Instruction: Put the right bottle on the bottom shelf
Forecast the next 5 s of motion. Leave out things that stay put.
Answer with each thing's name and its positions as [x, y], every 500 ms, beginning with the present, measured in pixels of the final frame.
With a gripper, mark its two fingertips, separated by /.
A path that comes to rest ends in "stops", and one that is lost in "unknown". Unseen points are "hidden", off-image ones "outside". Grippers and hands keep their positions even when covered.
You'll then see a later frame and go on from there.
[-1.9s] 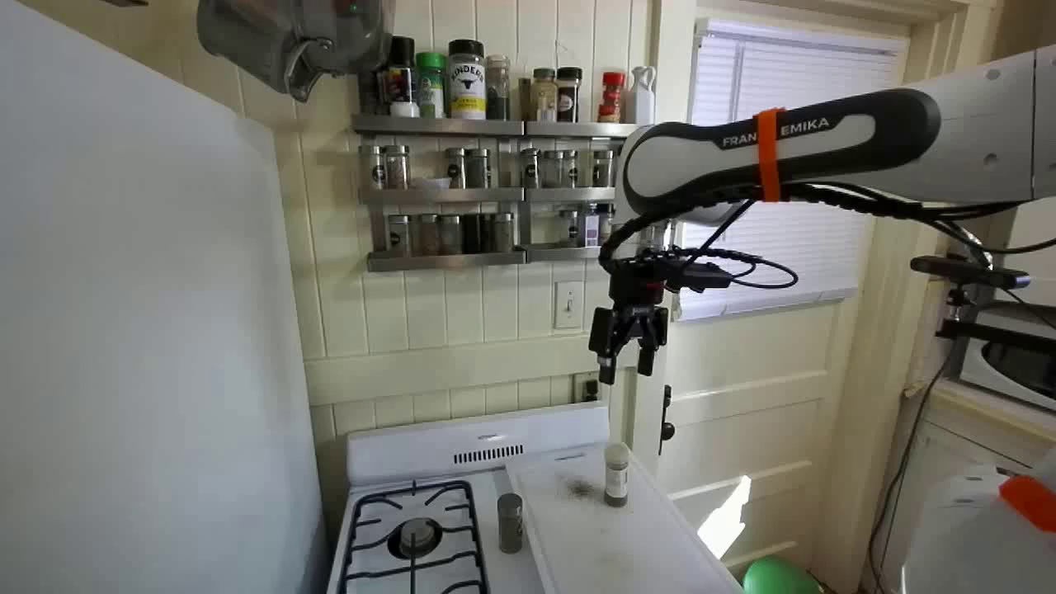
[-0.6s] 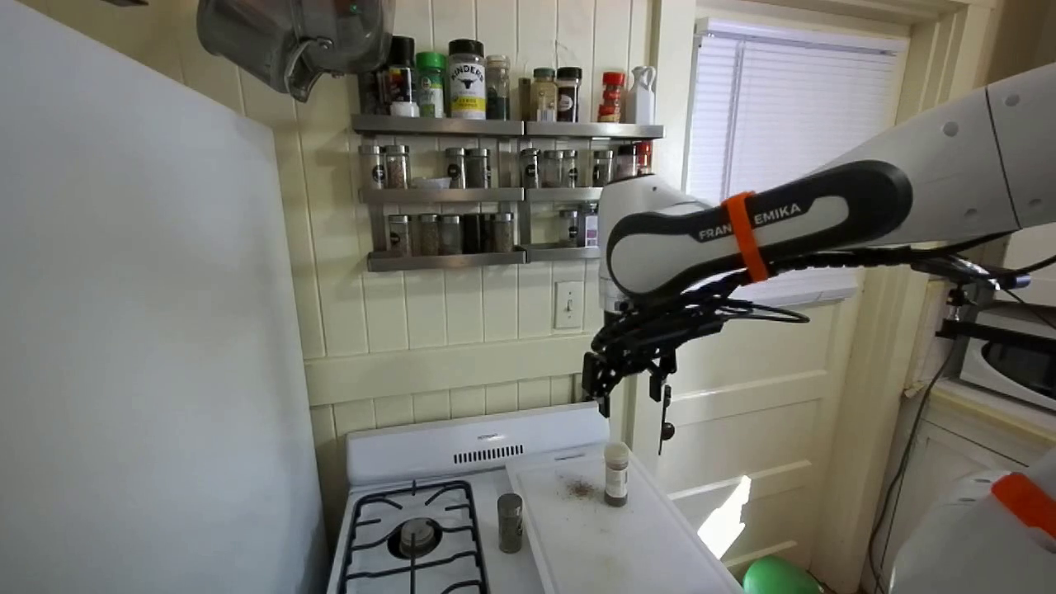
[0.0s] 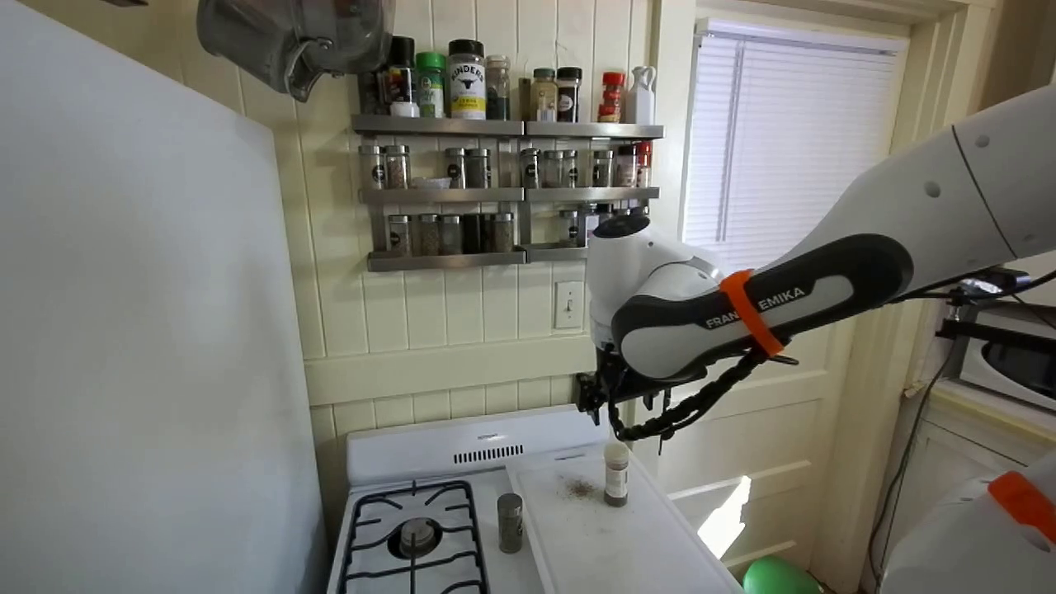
gripper: [646, 406]/[599, 421] [647, 409]/[599, 423] [648, 431]/[601, 446] [650, 451]/[604, 468] [655, 455]/[611, 476] [644, 457]/[601, 475] [641, 460]/[599, 478] [642, 463]/[599, 479] [641, 465]/[602, 477] [631, 469]/[613, 474] [628, 466]/[611, 471]

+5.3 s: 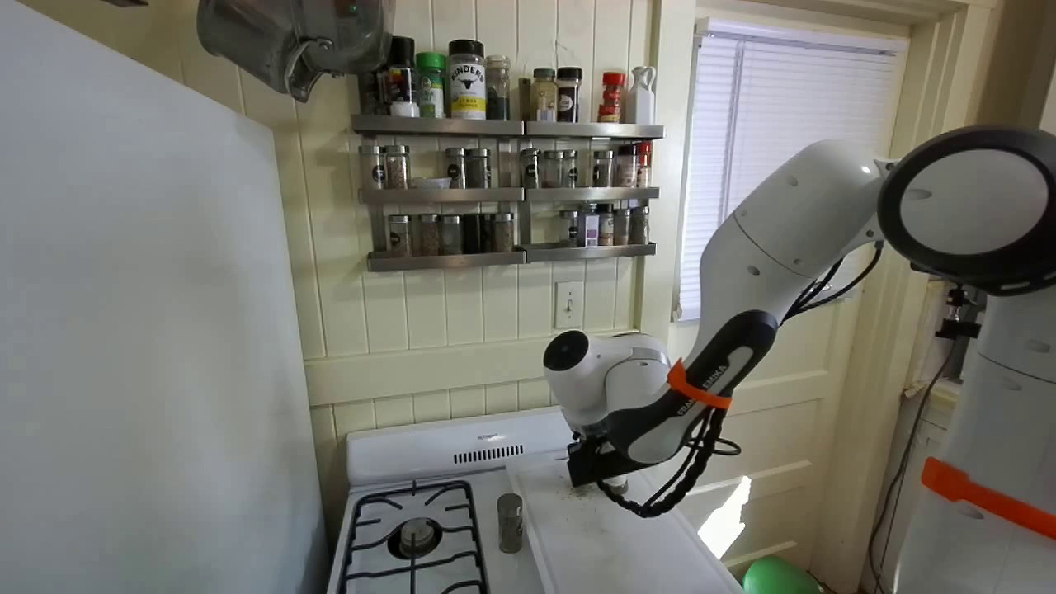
spice bottle with white label: [614, 470] [601, 450] [577, 443] [554, 445] [537, 451] [530, 455] stops
gripper: [623, 463]/[606, 468] [608, 447]/[592, 453] [587, 441]/[571, 446] [561, 443]/[546, 448] [548, 454]/[532, 459] [548, 455]/[517, 465] [557, 457]/[516, 470] [563, 458]/[523, 472] [563, 451]/[524, 466] [560, 444]/[523, 461] [552, 446]/[515, 463]

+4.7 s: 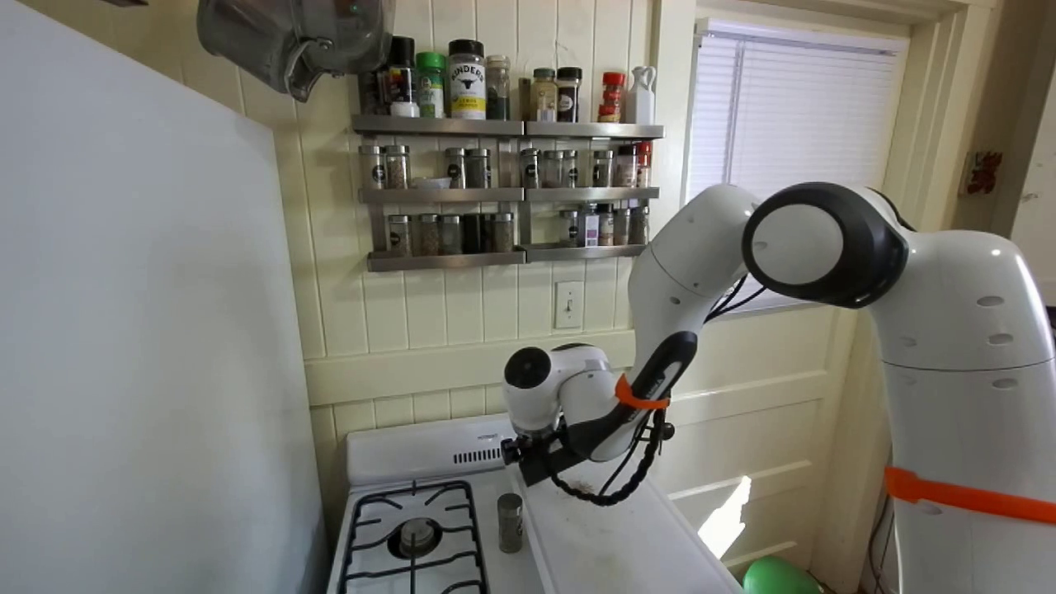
spice bottle with white label: [530, 452] [527, 455] [526, 455] [525, 453] [519, 441] [513, 422] [512, 390] [526, 359] [542, 339] [551, 322] [555, 296]
gripper: [558, 444]/[522, 461] [549, 447]/[512, 463] [542, 453]/[515, 464] [537, 456]/[520, 463] [522, 449]/[505, 455] [519, 431]/[502, 438] [518, 399]/[500, 405] [540, 363]/[521, 369] [557, 340]/[538, 346] [561, 334]/[542, 339] [566, 307]/[548, 311]

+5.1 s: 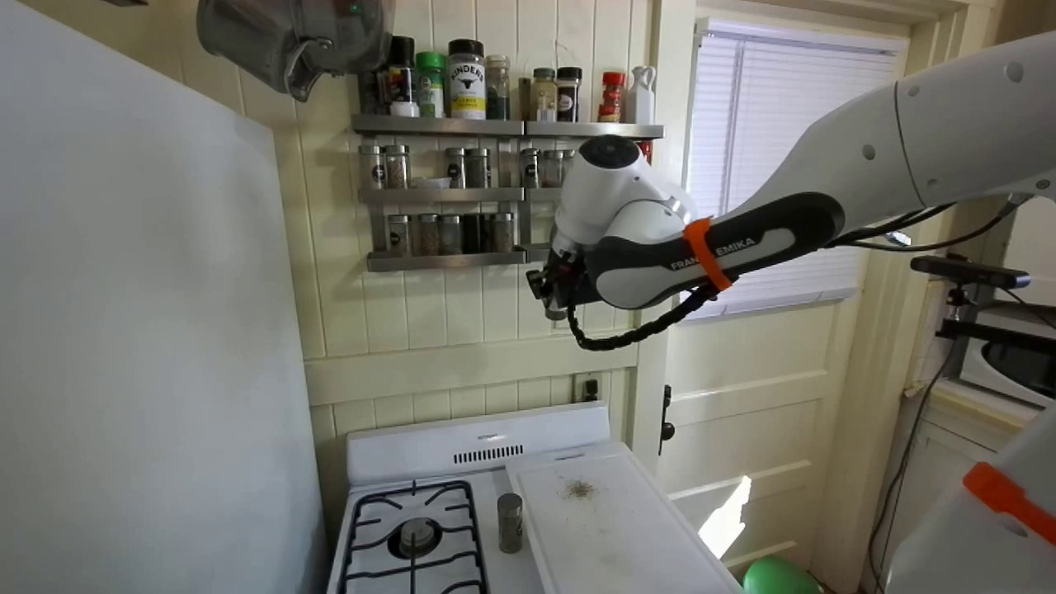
spice bottle with white label: [556, 289] [559, 262] [564, 240] [565, 229] [564, 226] [562, 224] [558, 222] [554, 221] [549, 219] stops
gripper: [566, 300]/[548, 304] [572, 273]/[553, 276] [578, 250]/[559, 252] [578, 241]/[559, 242] [574, 243]/[556, 244] [577, 239]/[558, 240] [571, 238]/[554, 239] [566, 237]/[548, 238] stops

